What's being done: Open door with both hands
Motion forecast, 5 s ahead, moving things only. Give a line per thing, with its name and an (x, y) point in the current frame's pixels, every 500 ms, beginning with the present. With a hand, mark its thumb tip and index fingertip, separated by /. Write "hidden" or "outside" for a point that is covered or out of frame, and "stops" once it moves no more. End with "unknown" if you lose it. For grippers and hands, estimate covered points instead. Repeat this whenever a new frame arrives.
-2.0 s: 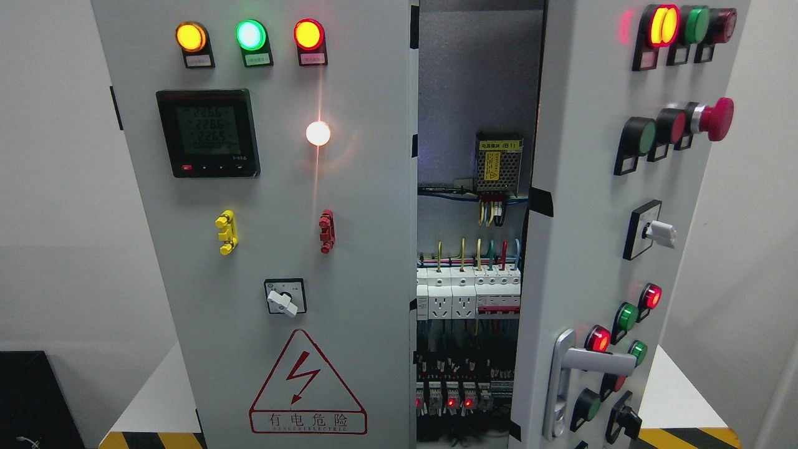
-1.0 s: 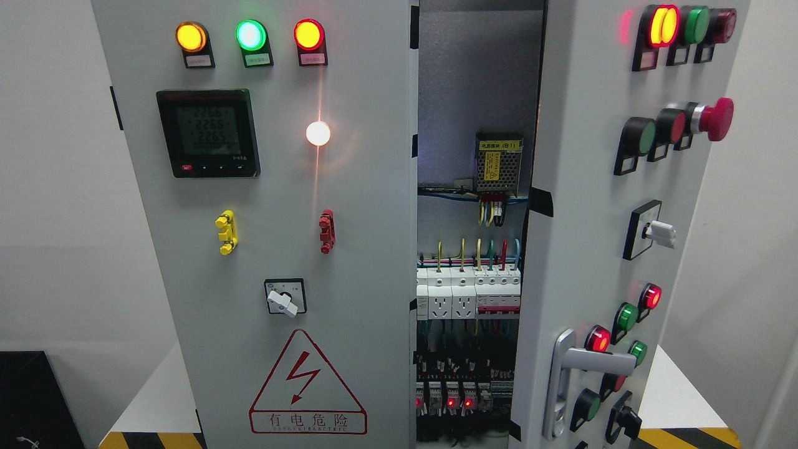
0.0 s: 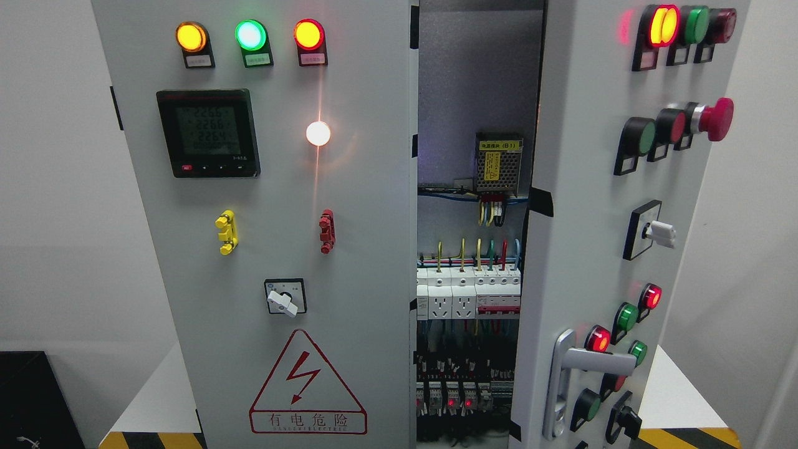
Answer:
left hand: outside outside outside outside (325, 421)/(401, 385) (332, 338)/(418, 315) (343, 261)/(437, 255) (355, 194)/(461, 205) (392, 160)/(509, 185) (428, 160)/(535, 190) (452, 162)/(553, 194)

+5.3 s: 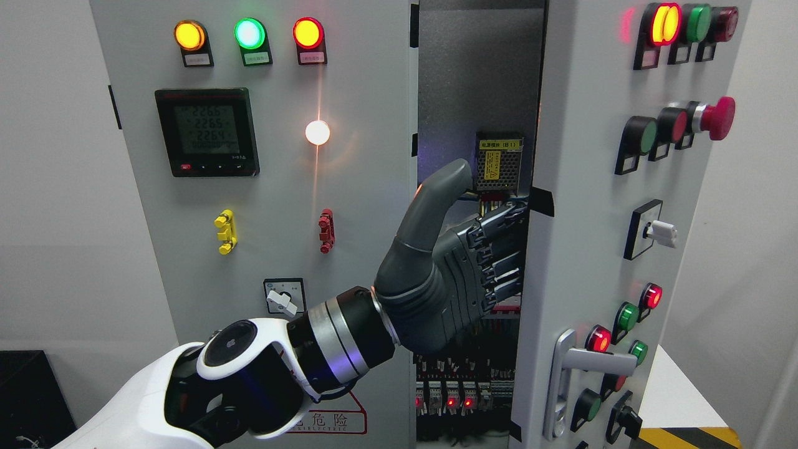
grey cabinet door with handle and push buttons: (617, 212) (630, 212) (655, 214) (679, 217) (709, 221) (729, 232) (736, 240) (738, 245) stops
left hand: (464, 163)/(562, 196) (484, 168)/(585, 201) (517, 176)/(622, 210) (555, 186)/(664, 221) (604, 191)/(718, 231) (666, 198)/(779, 242) (744, 204)/(796, 251) (789, 219)/(797, 270) (797, 268)/(797, 304) (797, 289)/(797, 320) (797, 299)/(797, 330)

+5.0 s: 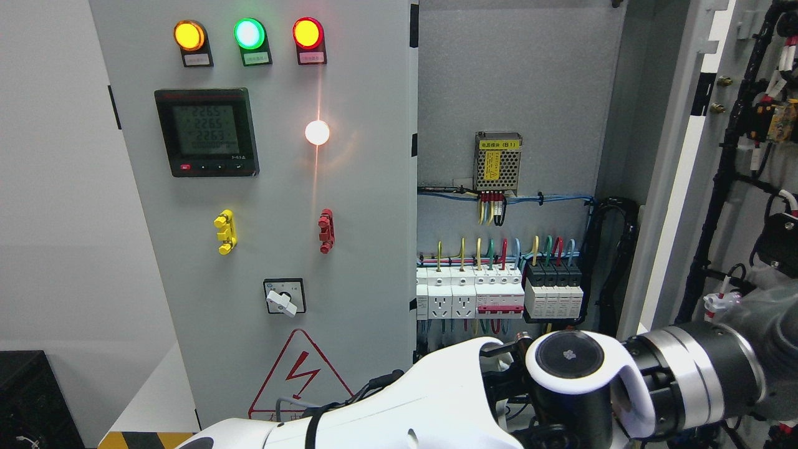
left hand: (797, 299)/(797, 331) (744, 286)/(776, 319) (691, 273)/(756, 307) (637, 260)/(736, 296) (484, 355)/(571, 385) outside outside outside outside outside outside

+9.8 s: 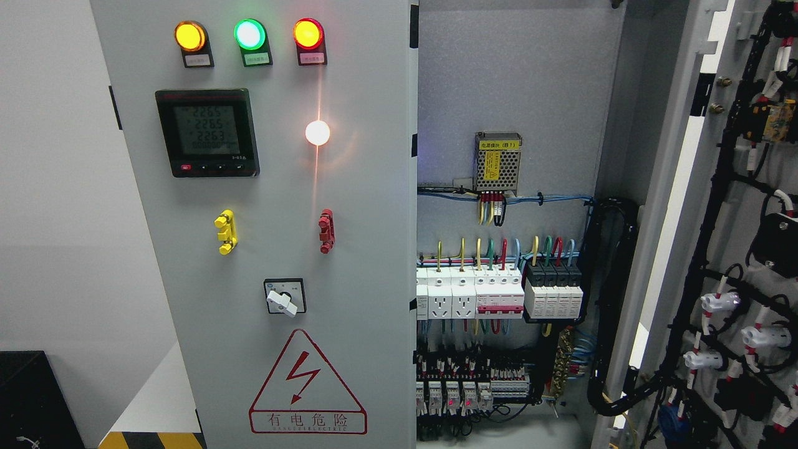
right hand: outside (544, 448)/(501, 410) (523, 413)/(478, 360) (500, 360)/(459, 312) (484, 307)/(446, 268) (473, 279)/(442, 250) (467, 263)/(439, 241) (465, 258)/(436, 238) (463, 250)/(431, 235) (461, 242)/(426, 230) (457, 239)/(421, 229)

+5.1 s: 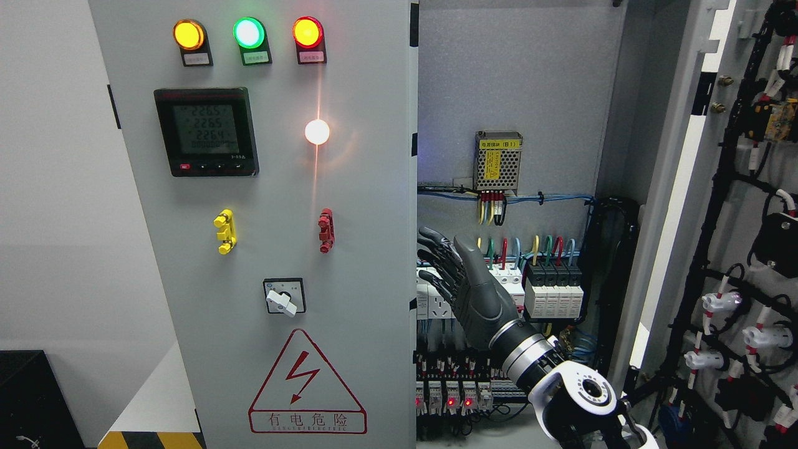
right hand: (456, 238)/(420, 229) (458, 236)/(418, 228) (461, 230)/(418, 227) (460, 228)/(416, 226) (461, 228)/(416, 225) (463, 227)/(416, 224) (465, 221)/(419, 220) (464, 220)/(417, 219) (460, 220)/(413, 219) (455, 220)/(408, 221) (453, 220)/(405, 221)

